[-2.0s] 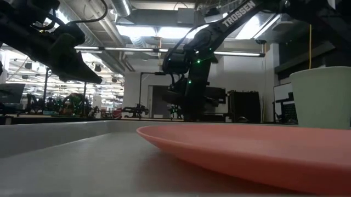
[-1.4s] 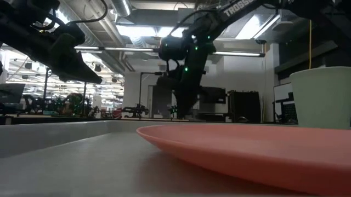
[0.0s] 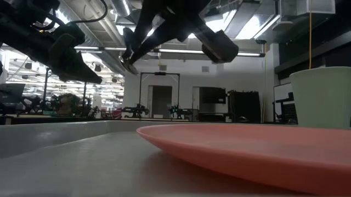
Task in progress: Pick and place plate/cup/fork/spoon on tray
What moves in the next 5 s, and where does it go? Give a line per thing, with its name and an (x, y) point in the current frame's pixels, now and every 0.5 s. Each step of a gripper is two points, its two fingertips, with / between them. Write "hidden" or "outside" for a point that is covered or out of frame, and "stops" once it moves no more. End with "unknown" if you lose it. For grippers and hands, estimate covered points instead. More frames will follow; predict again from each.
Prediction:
metal spoon: (133, 61) (191, 36) hidden hidden hidden hidden hidden hidden hidden hidden hidden
robot's right gripper: (126, 51)/(126, 51) (188, 29)/(188, 29) outside outside outside outside outside outside outside outside outside

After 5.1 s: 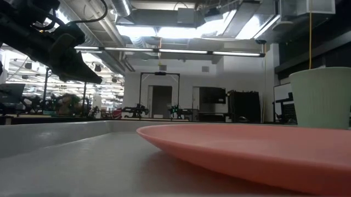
robot's left gripper: (102, 81)/(102, 81) (102, 81)/(102, 81) (102, 80)/(102, 80) (102, 80)/(102, 80) (102, 81)/(102, 81) (102, 81)/(102, 81) (102, 81)/(102, 81) (106, 74)/(106, 74) (116, 47)/(116, 47) (165, 14)/(165, 14) (142, 99)/(142, 99)
robot's right gripper: outside outside outside (309, 1)/(300, 9) (309, 16)/(301, 21) (307, 31)/(300, 34) stops

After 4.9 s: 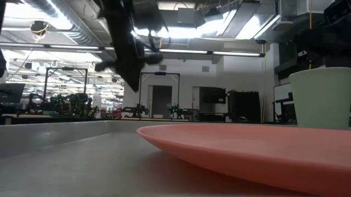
robot's left gripper: (138, 90)/(138, 90) (156, 102)/(156, 102) (160, 99)/(160, 99) (162, 97)/(162, 97) (148, 101)/(148, 101) (148, 111)/(150, 110) (145, 113)/(153, 109) (146, 114)/(154, 111) (161, 111)/(168, 106) (170, 104)/(176, 98) (178, 89)/(185, 86)

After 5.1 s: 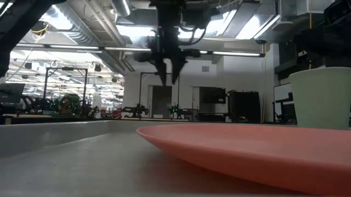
fork with peach handle: hidden hidden hidden hidden hidden hidden hidden hidden (133, 107) (102, 102) (75, 90)
robot's left gripper: (167, 87)/(175, 85) (149, 101)/(157, 101) (144, 119)/(152, 119) (137, 121)/(146, 121) (131, 131)/(140, 131) (135, 132)/(141, 132) (137, 132)/(142, 132) (152, 118)/(157, 118) (138, 108)/(143, 109) (102, 108)/(110, 108) (84, 102)/(97, 100)

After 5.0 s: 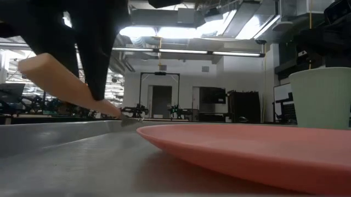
fork with peach handle: (75, 90) (84, 88) (84, 94) (81, 118) (78, 142) (79, 138) (84, 145) (88, 149) stops
robot's left gripper: (84, 102)/(97, 100) (90, 100)/(109, 96) (89, 100)/(109, 96) (87, 127)/(107, 123) (84, 143)/(104, 139) (82, 143)/(104, 139) (85, 139)/(114, 132) (62, 108)/(87, 105) outside outside (178, 2)/(185, 5)

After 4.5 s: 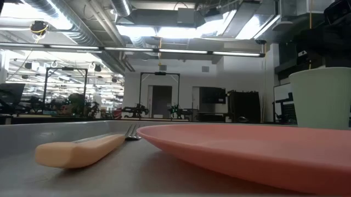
robot's left gripper: outside (178, 2)/(185, 5) (192, 7)/(200, 6) outside outside (158, 1)/outside (105, 23)/(103, 18) (97, 36)/(95, 32) (97, 53)/(95, 51) stops

